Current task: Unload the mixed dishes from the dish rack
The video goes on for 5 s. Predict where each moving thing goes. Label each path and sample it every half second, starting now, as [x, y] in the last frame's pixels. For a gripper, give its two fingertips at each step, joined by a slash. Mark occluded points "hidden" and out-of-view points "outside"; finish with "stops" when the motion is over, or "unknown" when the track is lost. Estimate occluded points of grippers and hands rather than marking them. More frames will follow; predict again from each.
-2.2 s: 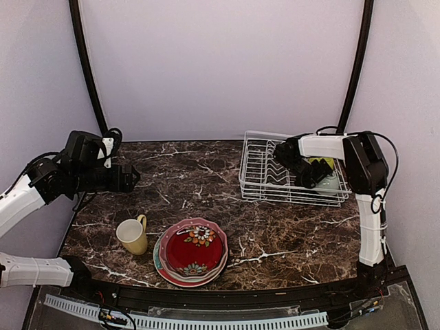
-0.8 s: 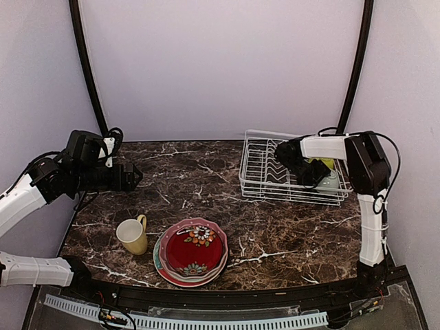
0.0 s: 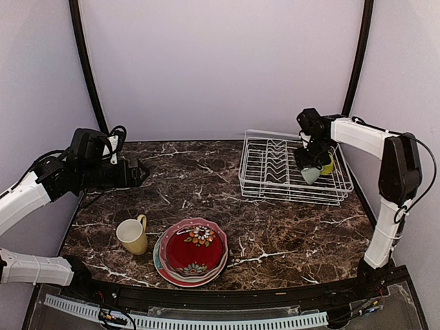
pale green bowl: [311, 172] [316, 169] [318, 161] [292, 135] [235, 143] [217, 148] [199, 159] [173, 184] [167, 197] [164, 200] [164, 200]
robot's left gripper: [125, 175]/[149, 172] [137, 174]/[158, 170] [156, 171]/[175, 164] [198, 163]/[207, 149] [211, 157]/[219, 143] [207, 153]/[209, 152] [185, 163]/[186, 162] [158, 186]/[160, 185] [152, 196]/[154, 196] [147, 200]/[158, 199] [141, 187]/[158, 186]
robot's right gripper: [300, 168]/[318, 165] [306, 161]/[323, 164] [315, 150]/[326, 161] [301, 129]/[305, 138] [247, 142]/[246, 149] [233, 145]/[232, 154] [236, 147]/[243, 159] [262, 147]/[283, 149] [293, 154]/[318, 147] [302, 154]/[325, 144] [304, 160]/[324, 148]

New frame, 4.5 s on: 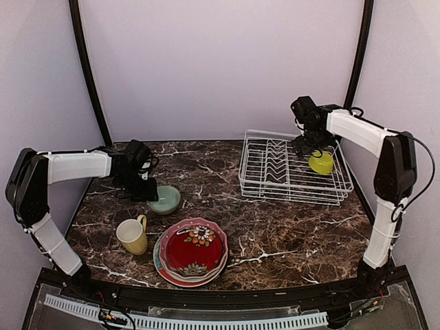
lime green bowl: [321, 162] [321, 162] [321, 162] [321, 162] [322, 162] [323, 159] [321, 150] [309, 150] [285, 142] [259, 141] [238, 152]
robot's left gripper: [147, 200]/[158, 199] [141, 186]/[158, 185] [142, 180]/[159, 179] [144, 179]/[160, 177] [143, 176]/[160, 174] [144, 176]/[161, 174] [146, 174]/[163, 171] [158, 171]/[173, 164] [189, 163]/[198, 151] [224, 167]/[231, 154] [223, 168]/[230, 159]
robot's right gripper: [302, 154]/[325, 144] [304, 160]/[324, 148] [305, 163]/[323, 152] [307, 164]/[324, 153] [310, 164]/[324, 156] [312, 161]/[324, 154] [310, 141]/[324, 140] [320, 143]/[329, 151] [309, 127]/[313, 137] [269, 132]/[271, 141] [246, 142]/[247, 152]

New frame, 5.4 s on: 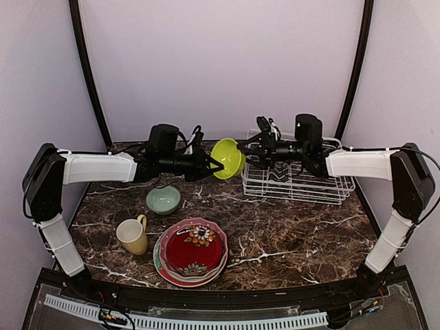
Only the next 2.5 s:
lime green bowl: [228, 159] [184, 170] [167, 189] [163, 196] stops
robot's left gripper: [220, 168]/[221, 167] [169, 177]/[170, 176] [152, 197]/[154, 197] [147, 198]/[155, 197] [126, 175]/[145, 172] [84, 116]/[106, 112]
robot's right gripper: [239, 147]/[240, 157] [246, 148]/[256, 160] [257, 145]/[269, 156] [271, 140]/[286, 147] [298, 130]/[319, 133] [338, 109]/[360, 108]

